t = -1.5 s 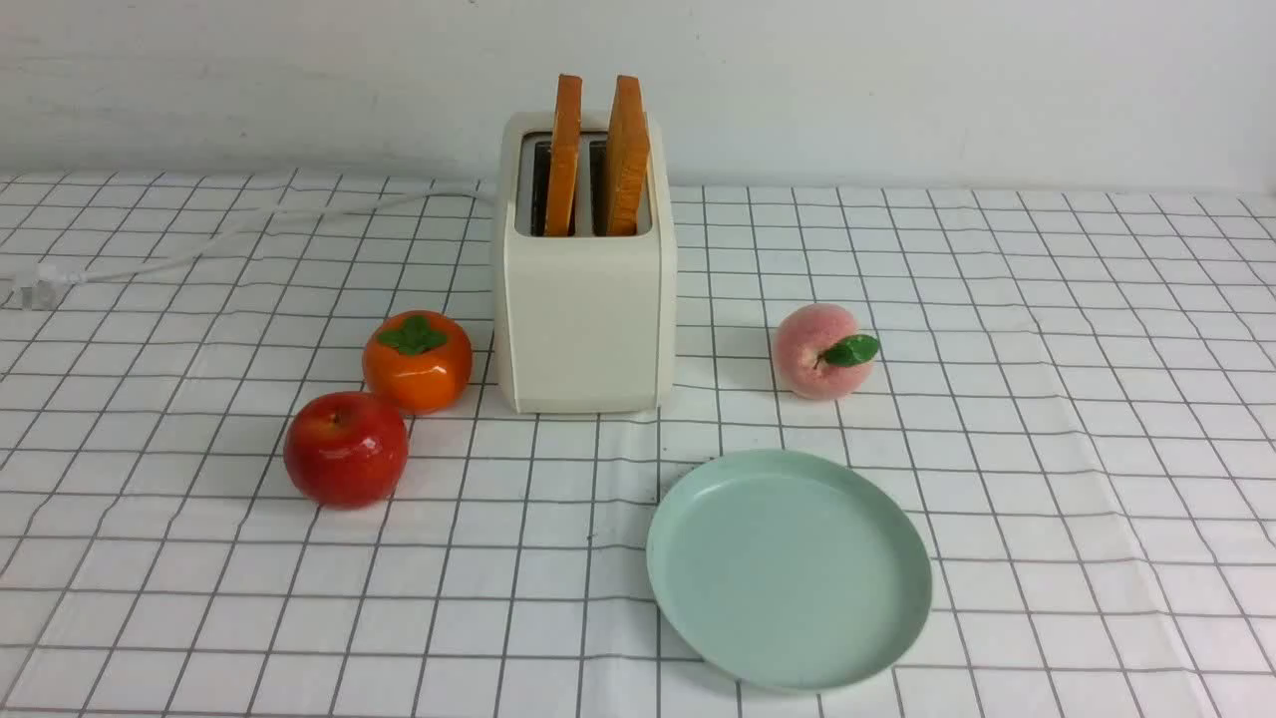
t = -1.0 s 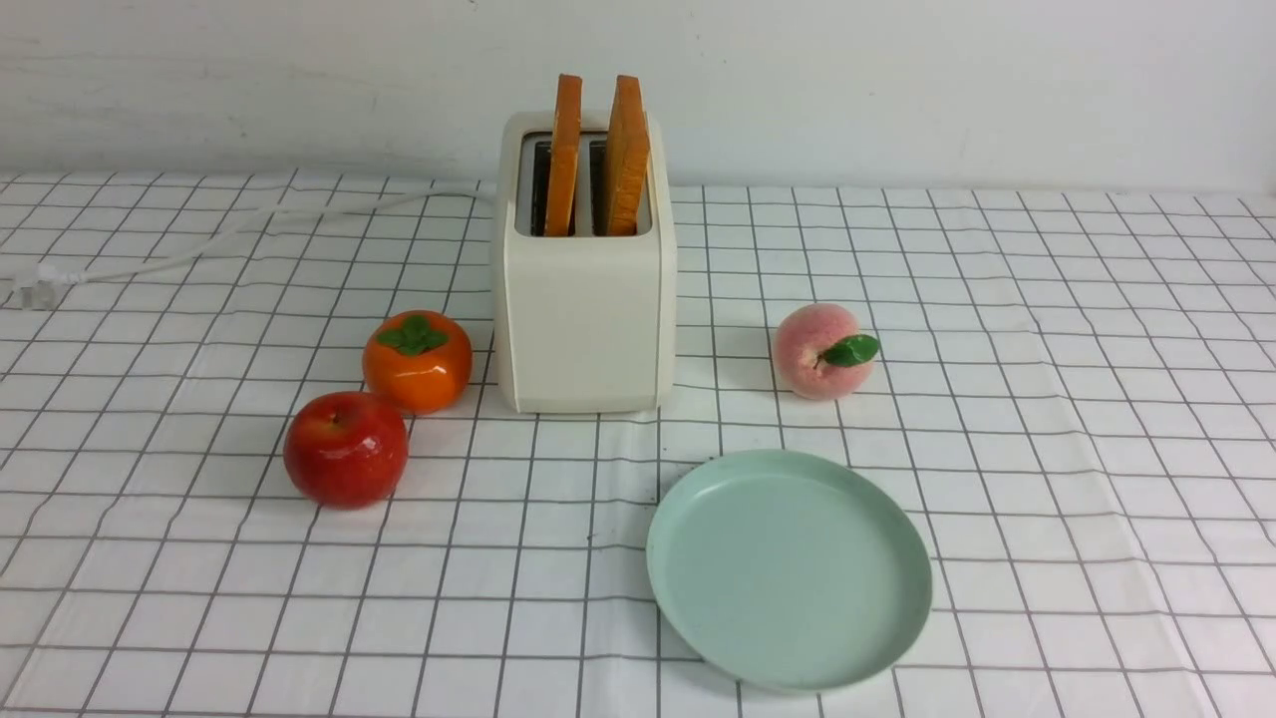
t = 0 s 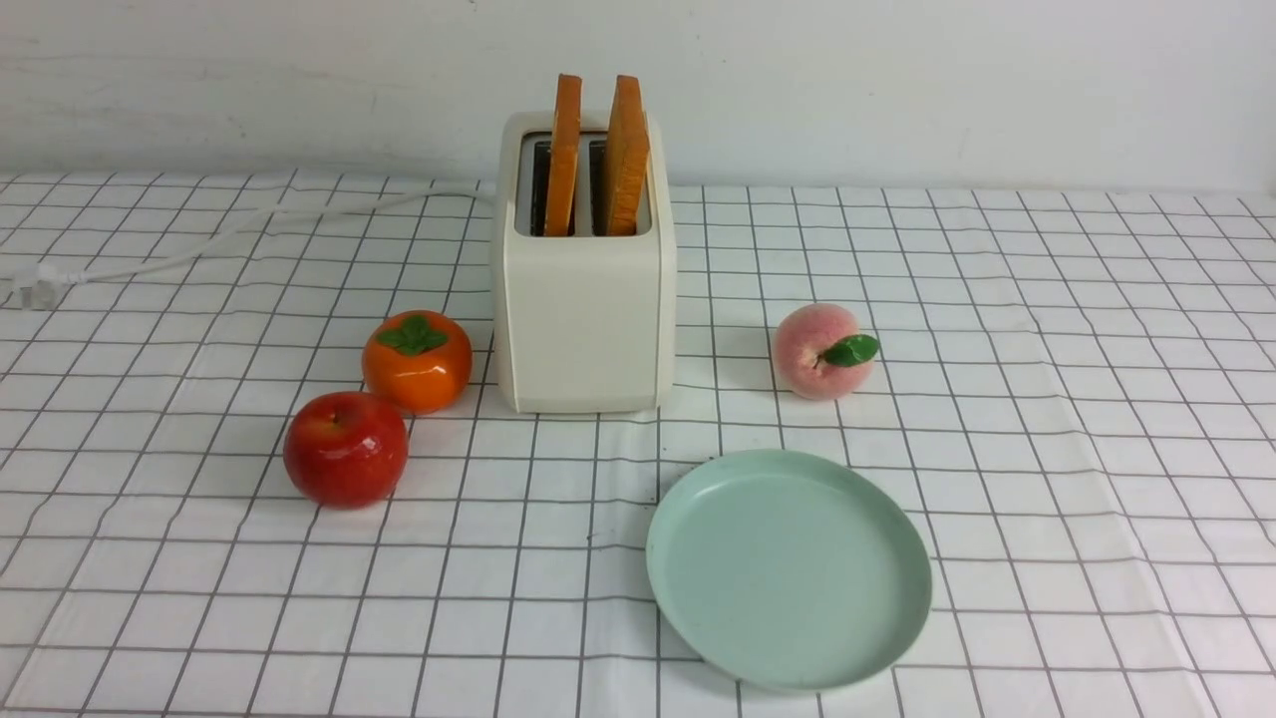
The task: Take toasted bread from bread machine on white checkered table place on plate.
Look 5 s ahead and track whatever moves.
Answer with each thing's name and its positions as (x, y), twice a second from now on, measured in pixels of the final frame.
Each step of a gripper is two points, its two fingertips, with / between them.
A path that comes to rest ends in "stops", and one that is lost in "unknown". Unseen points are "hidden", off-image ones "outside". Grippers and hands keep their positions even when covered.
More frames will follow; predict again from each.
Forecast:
toasted bread slice: (564, 168) (564, 168) (564, 168) (564, 168) (564, 168) (564, 168) (547, 138) (530, 108) (475, 54) (772, 513) (808, 524)
robot's left gripper: outside outside (66, 559)/(67, 559) (354, 323)/(355, 323) (513, 135)/(565, 132) (535, 115)/(599, 120) (528, 144)/(580, 148) (522, 37)/(541, 38) outside (742, 454)/(763, 454) (787, 483)/(806, 485)

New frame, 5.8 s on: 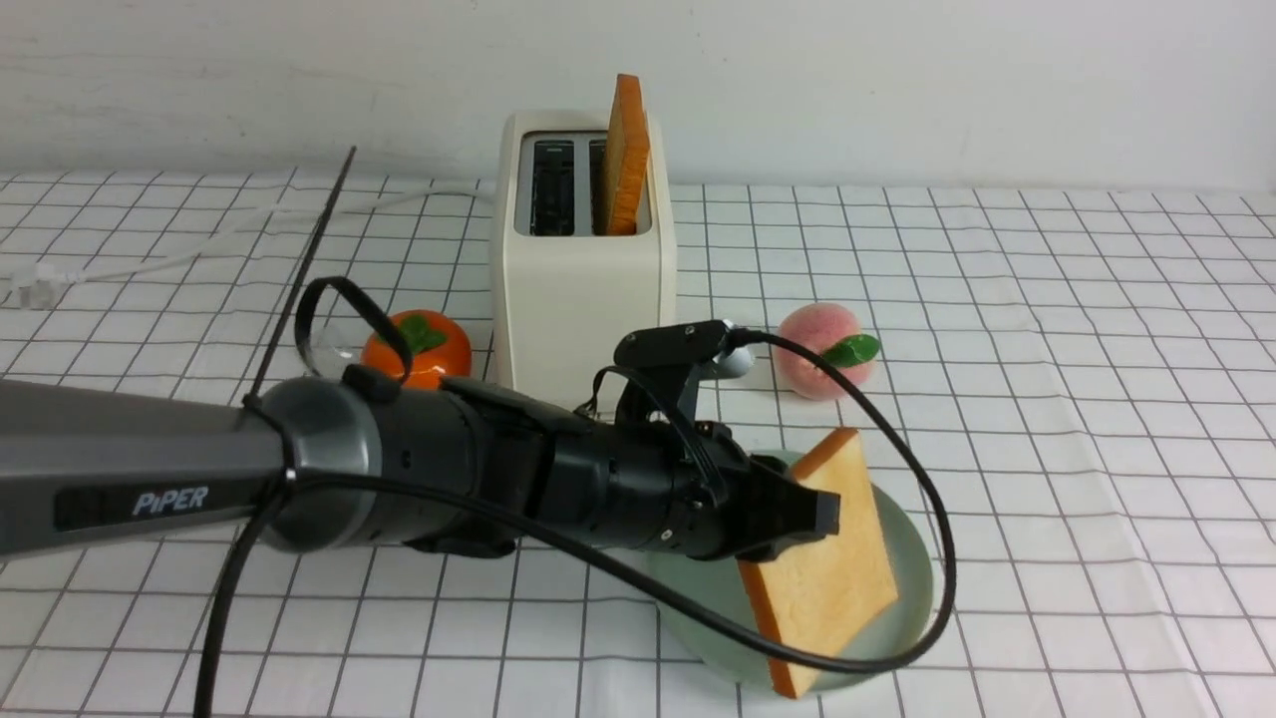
toasted bread slice: (819, 562) (814, 560) (796, 561) (782, 564) stops
robot's left gripper: (806, 515)/(823, 517) (790, 494)/(837, 505) (762, 439)/(850, 473) (772, 266)/(818, 283) (374, 103)/(374, 103) (237, 216)/(237, 216) (237, 218)/(237, 218) (237, 218)/(237, 218) (227, 216)/(227, 216) stops
robot's right gripper: outside outside outside outside outside outside outside (1119, 461)/(1124, 461) (643, 216)/(661, 214) (601, 94)/(676, 89) (616, 125)/(663, 129)

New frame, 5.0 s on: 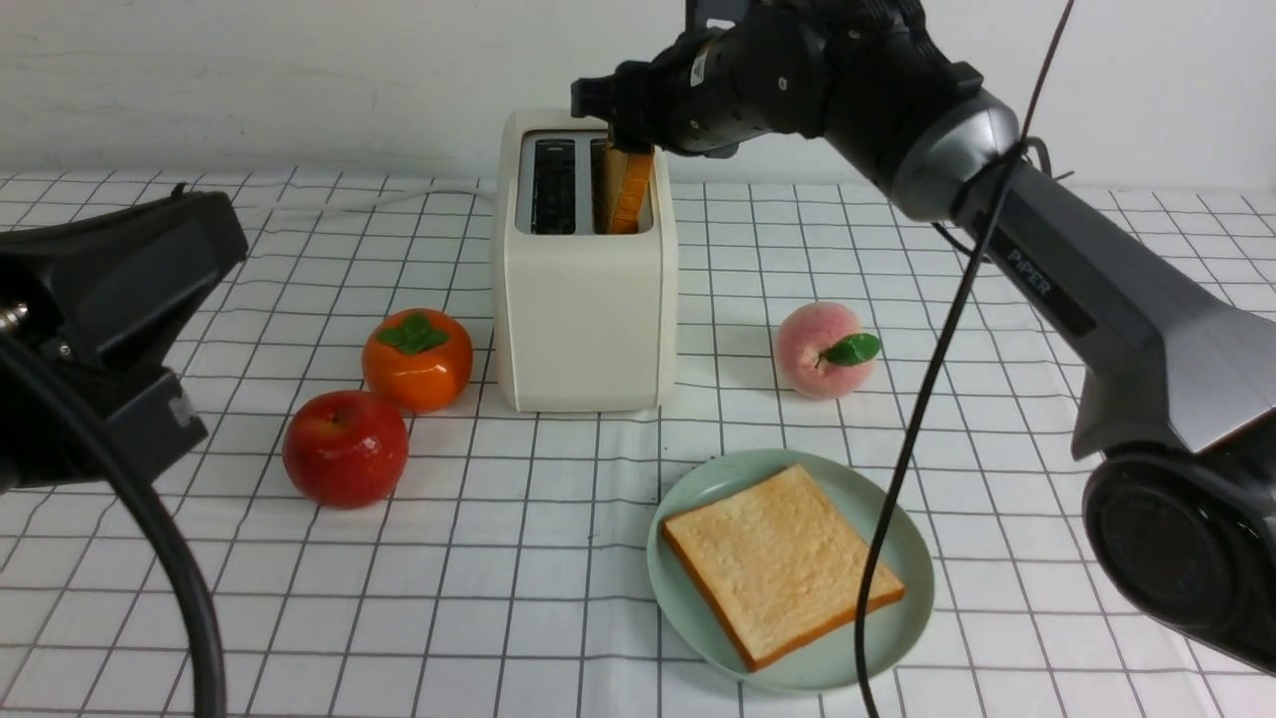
toasted bread slice: (628, 168) (632, 162) (679, 105) (732, 90) (742, 233) (752, 375) (762, 497) (776, 525) (788, 531) (799, 544) (805, 550)
robot's left gripper: (226, 216)/(228, 216) (225, 216)/(229, 216) (224, 216)/(231, 217) (224, 216)/(232, 217) (321, 258)/(329, 260) (471, 490)/(477, 496) (449, 581)/(455, 586) (448, 579)/(455, 586) (447, 579)/(455, 586) (464, 595)/(472, 603) (426, 553)/(427, 553)
robot's right gripper: (616, 125)/(663, 129) (622, 122)/(634, 123) outside outside (993, 426)/(1007, 428) (820, 382)/(828, 387) (793, 427)/(800, 432) (806, 451)/(815, 454) (802, 445)/(832, 456) (848, 408)/(911, 412) (1085, 502)/(1085, 502)

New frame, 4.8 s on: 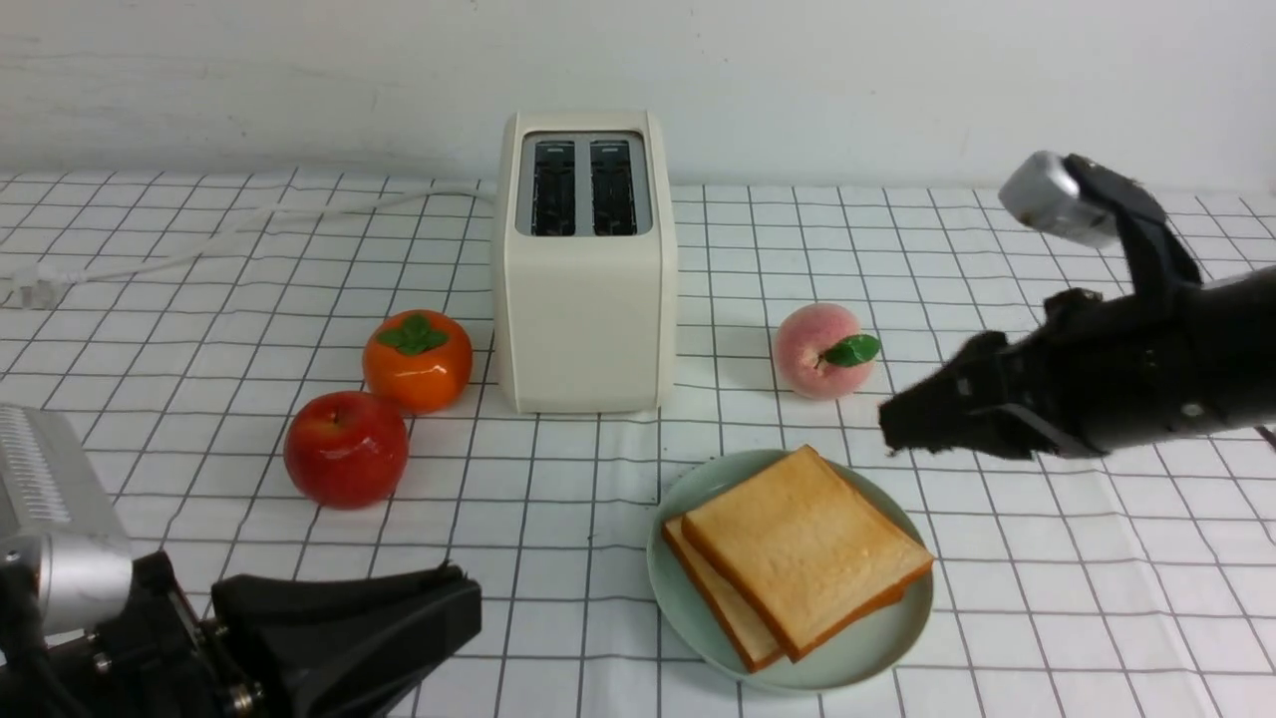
robot's left gripper: (465, 592)/(472, 599) (246, 521)/(247, 521) (202, 568)/(203, 568) (202, 568)/(203, 568) (202, 567)/(203, 568) (200, 566)/(203, 568) (200, 565)/(204, 569) (199, 564)/(204, 569) (179, 549)/(186, 554) (132, 517)/(132, 517) (47, 703)/(47, 703)
robot's right gripper: (885, 424)/(920, 427) outside outside outside outside outside outside stops

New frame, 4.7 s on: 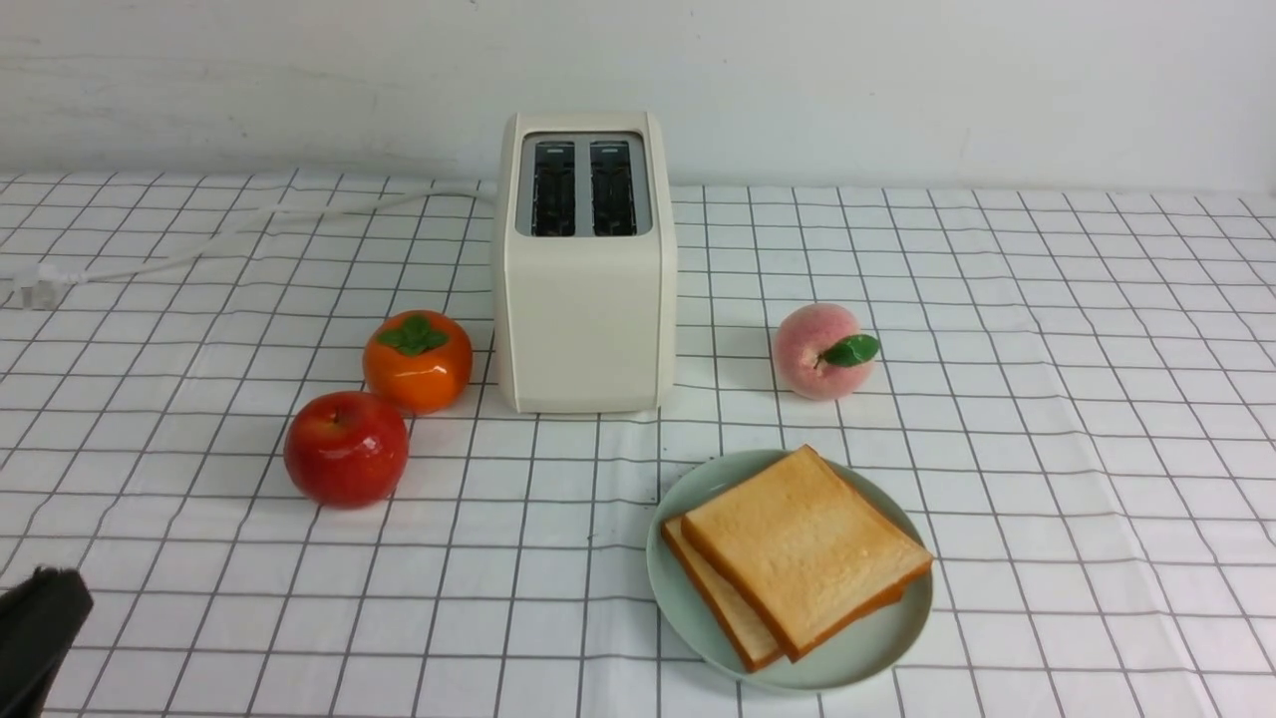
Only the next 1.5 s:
robot's left gripper: (78, 584)/(78, 584) outside stops

